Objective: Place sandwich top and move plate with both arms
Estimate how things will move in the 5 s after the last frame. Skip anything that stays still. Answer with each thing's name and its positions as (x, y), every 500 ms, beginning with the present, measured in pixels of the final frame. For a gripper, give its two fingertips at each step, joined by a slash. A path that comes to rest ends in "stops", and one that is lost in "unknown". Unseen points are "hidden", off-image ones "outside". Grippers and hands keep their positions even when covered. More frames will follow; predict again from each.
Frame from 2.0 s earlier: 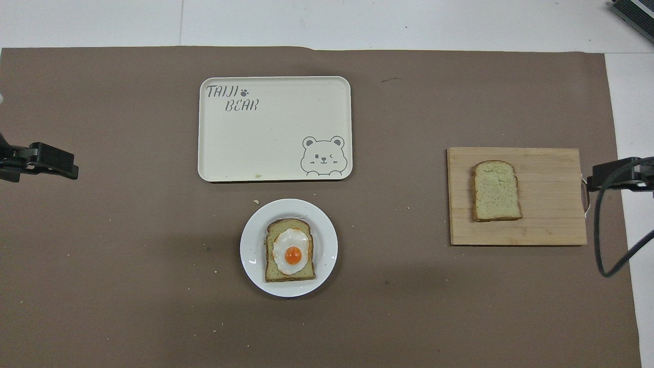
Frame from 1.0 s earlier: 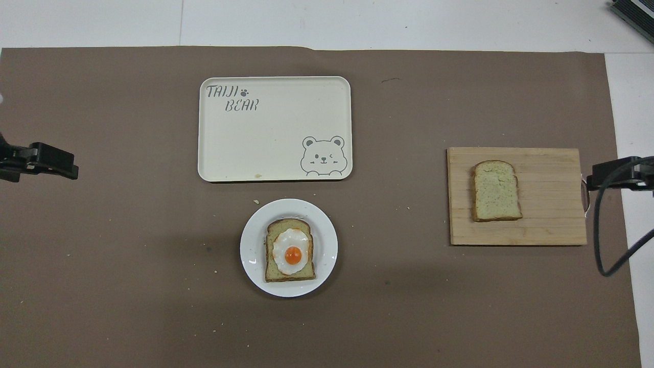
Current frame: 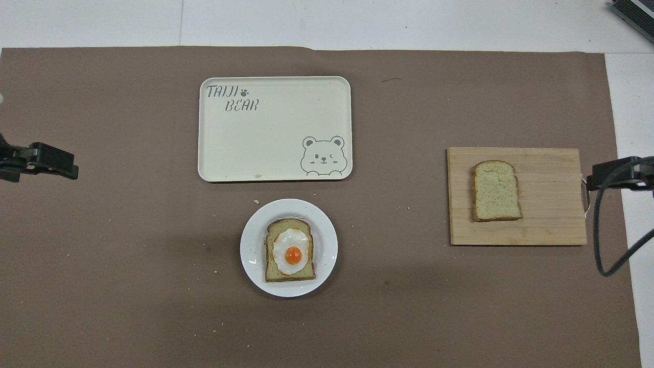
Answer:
robot's right gripper: outside/(592, 184) outside/(592, 184) (648, 178)/(587, 176) (600, 172)/(550, 170) (562, 170)/(522, 168) (541, 189)/(505, 187) (536, 196)/(502, 194) (526, 197)/(497, 196) (511, 195)/(505, 195) (511, 195)/(507, 195) (515, 183)/(511, 182)

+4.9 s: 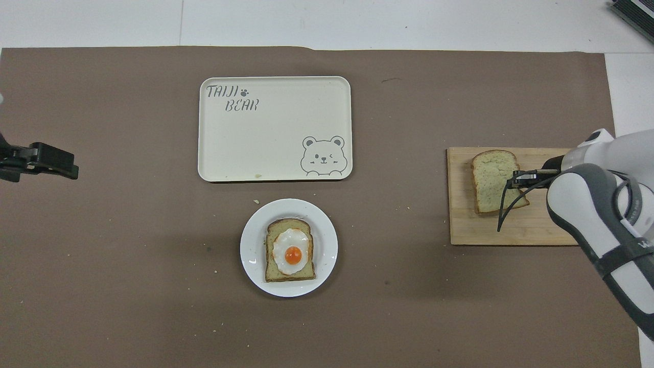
plain bread slice: (498, 181) (490, 174) (394, 186) (325, 209) (299, 226) (289, 240) stops
robot's right gripper: (514, 185)/(510, 185) (495, 174)/(490, 174) (409, 189)/(405, 189) (342, 212)/(338, 212) (310, 237)/(306, 237) (305, 246)/(301, 245) (318, 242)/(291, 239) (377, 193)/(339, 186) (440, 176)/(400, 170) (511, 168)/(467, 163) (557, 167)/(507, 163)

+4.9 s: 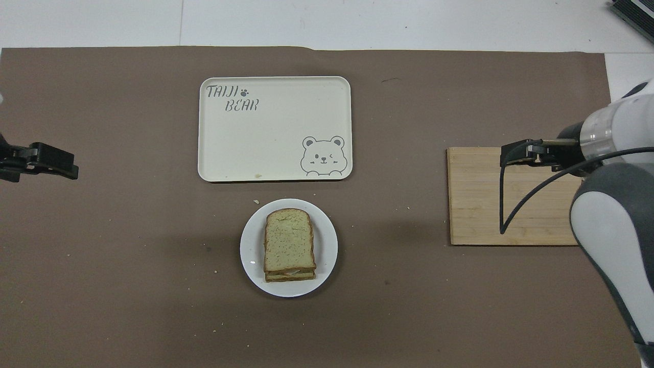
robot's right gripper: (552, 166)/(503, 162) (601, 172)/(544, 167) (614, 176)/(555, 170) (646, 183)/(583, 182) stops

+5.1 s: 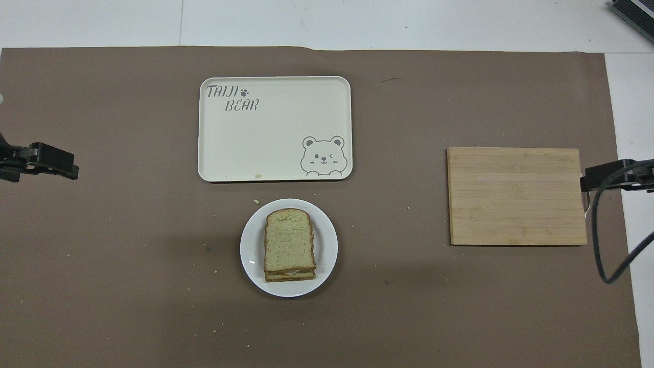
robot's left gripper: (72, 173)/(17, 176) (72, 173)/(17, 176) (35, 188)/outside outside (63, 187)/(4, 189) (65, 187)/(6, 188) (66, 187)/(7, 188) (66, 187)/(7, 189) (70, 192)/(11, 193) (83, 207)/(34, 210) (129, 213)/(90, 215)

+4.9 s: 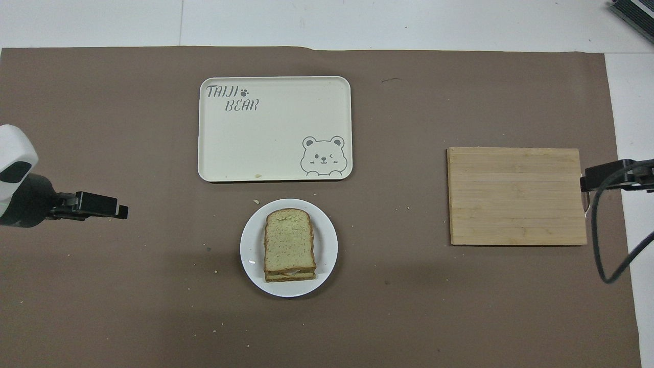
plain bread slice: (289, 240) (289, 240) (289, 240) (289, 240) (289, 240) (290, 240) (289, 236) (284, 210) (269, 141) (278, 124) (274, 116)
round white plate: (289, 247) (289, 247) (289, 247) (289, 247) (289, 247) (290, 247) (287, 244) (281, 220) (267, 150) (276, 132) (273, 123)
bread slice with egg topping: (290, 250) (290, 250) (290, 250) (290, 250) (290, 250) (291, 250) (288, 247) (282, 223) (268, 154) (277, 137) (274, 127)
robot's left gripper: (122, 212)/(82, 214) (163, 219)/(133, 220) (212, 233)/(186, 233) (251, 246)/(226, 248) (255, 251)/(237, 253) (259, 255)/(255, 256) (252, 244)/(249, 245) (243, 207)/(241, 207) (232, 153)/(230, 154) (241, 130)/(240, 131) (236, 124)/(226, 130)

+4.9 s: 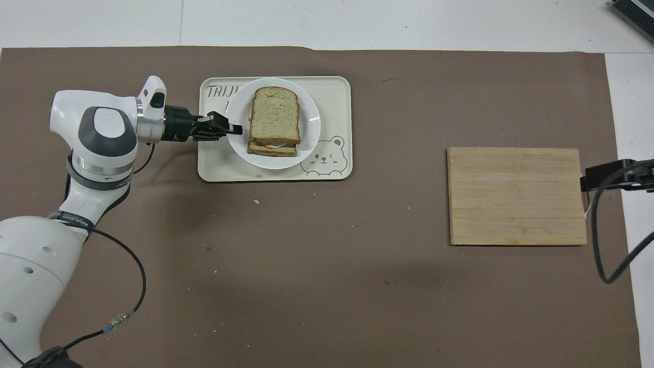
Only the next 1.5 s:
robot's left gripper: (237, 125)/(229, 131) (205, 120)/(182, 127) (146, 126)/(107, 128) (93, 149)/(43, 151)

